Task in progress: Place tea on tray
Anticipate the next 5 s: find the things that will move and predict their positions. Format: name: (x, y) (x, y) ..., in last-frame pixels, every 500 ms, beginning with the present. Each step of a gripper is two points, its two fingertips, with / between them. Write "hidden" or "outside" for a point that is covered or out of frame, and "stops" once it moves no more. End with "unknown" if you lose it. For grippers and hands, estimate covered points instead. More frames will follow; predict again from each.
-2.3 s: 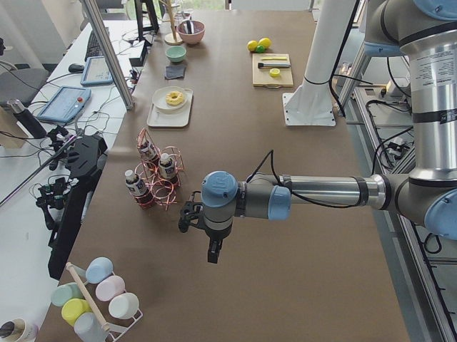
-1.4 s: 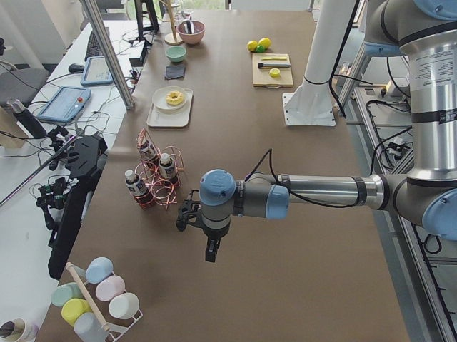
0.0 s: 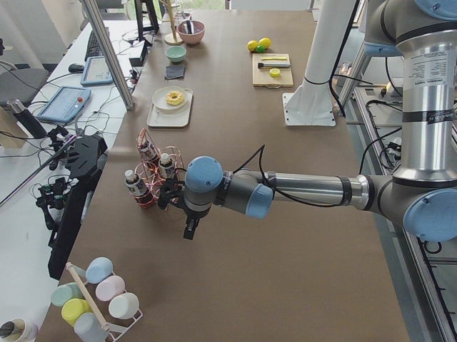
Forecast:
tea bottle with white cap: (169, 170) (169, 170) (169, 170) (169, 170) (169, 170) (169, 170) (169, 170) (168, 168) (167, 165) (172, 151) (180, 131)
robot's left gripper: (190, 233)/(198, 208) (171, 200)/(182, 179) (165, 176)/(175, 158) (163, 169)/(170, 151) (163, 166)/(170, 150) (160, 166)/(166, 150) (159, 165)/(165, 152) (160, 160)/(163, 154) (160, 158)/(162, 152) (153, 146)/(156, 140) (151, 128)/(155, 122)
robot's right gripper: (229, 4)/outside (221, 10)/(218, 5) (218, 19)/(213, 13) stops

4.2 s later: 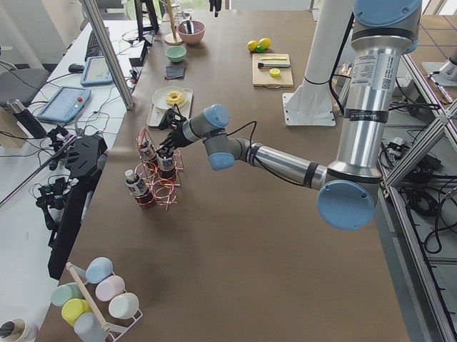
tea bottle with white cap: (167, 164) (175, 144) (183, 123) (195, 105) (215, 91) (221, 92) (225, 93) (225, 95) stops
robot's left gripper: (158, 154)/(161, 148) (150, 141)/(153, 134) (158, 117)/(162, 111) (183, 83)/(187, 78) (207, 73)/(210, 70) (217, 77)/(221, 74) (218, 79)/(221, 75) (217, 80)/(220, 77) (217, 81)/(220, 78) (214, 77)/(224, 67) (202, 91)/(212, 78)
robot's right gripper: (217, 20)/(212, 15) (217, 20)/(212, 15) (217, 19)/(212, 14) (216, 18)/(210, 13) (212, 20)/(206, 15) (212, 21)/(206, 15) (212, 21)/(206, 16) (212, 21)/(206, 16) (212, 21)/(206, 16) (211, 21)/(205, 16) (207, 27)/(199, 23)

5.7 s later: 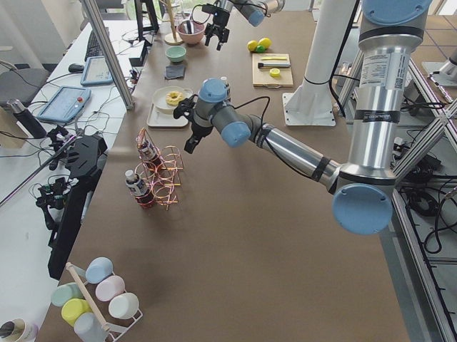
tea bottle with white cap: (225, 98) (225, 98) (225, 98) (225, 97) (224, 97) (218, 95) (204, 91) (188, 92) (173, 97) (168, 102) (167, 105)
robot's left gripper: (190, 152)/(202, 137) (196, 198)/(209, 181) (197, 209)/(211, 190) (196, 208)/(211, 190) (196, 208)/(210, 190) (196, 207)/(210, 189) (199, 214)/(211, 194) (204, 231)/(211, 207) stops
robot's right gripper: (218, 53)/(207, 48) (229, 72)/(217, 66) (234, 82)/(222, 75) (229, 86)/(219, 78) (226, 86)/(219, 80) (221, 83)/(217, 80) (206, 74)/(203, 71) (186, 77)/(184, 74) (167, 86)/(165, 83) (163, 90)/(161, 86) (163, 93)/(161, 89)

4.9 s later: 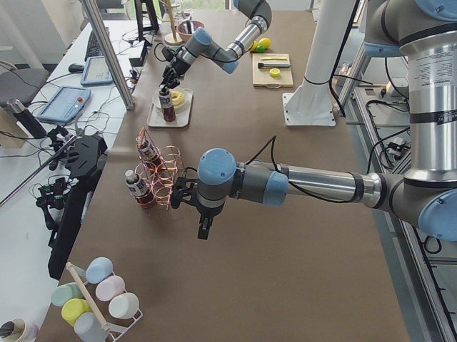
robot's left gripper: (203, 234)/(209, 209) (203, 233)/(209, 208) (203, 233)/(209, 208) (209, 242)/(214, 216) (225, 257)/(228, 231) (225, 255)/(228, 229) (227, 257)/(230, 231) (230, 259)/(232, 233) (232, 264)/(234, 238) (235, 270)/(235, 243) (235, 271)/(236, 244)
robot's right gripper: (163, 93)/(161, 89) (163, 93)/(161, 88) (162, 84)/(158, 75) (169, 58)/(168, 51) (194, 33)/(194, 27) (217, 20)/(214, 11) (233, 11)/(232, 2) (236, 10)/(237, 3) stops

